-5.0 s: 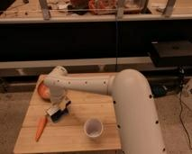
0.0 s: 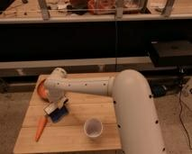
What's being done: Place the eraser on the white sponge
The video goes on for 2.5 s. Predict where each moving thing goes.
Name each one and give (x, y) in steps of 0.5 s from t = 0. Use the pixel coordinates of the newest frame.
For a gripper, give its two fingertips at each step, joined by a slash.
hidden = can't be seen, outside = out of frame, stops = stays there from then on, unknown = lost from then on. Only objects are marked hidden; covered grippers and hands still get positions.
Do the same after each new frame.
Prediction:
robot's right gripper: (54, 103)/(52, 102) (54, 103)/(52, 102) (53, 103)/(52, 102) (53, 103)/(52, 102) (55, 110)/(51, 106) (61, 116)/(49, 105)

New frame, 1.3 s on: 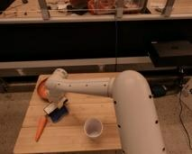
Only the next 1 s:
robot's right gripper: (53, 103)/(52, 102) (53, 107)/(51, 105) (59, 114)/(50, 105)

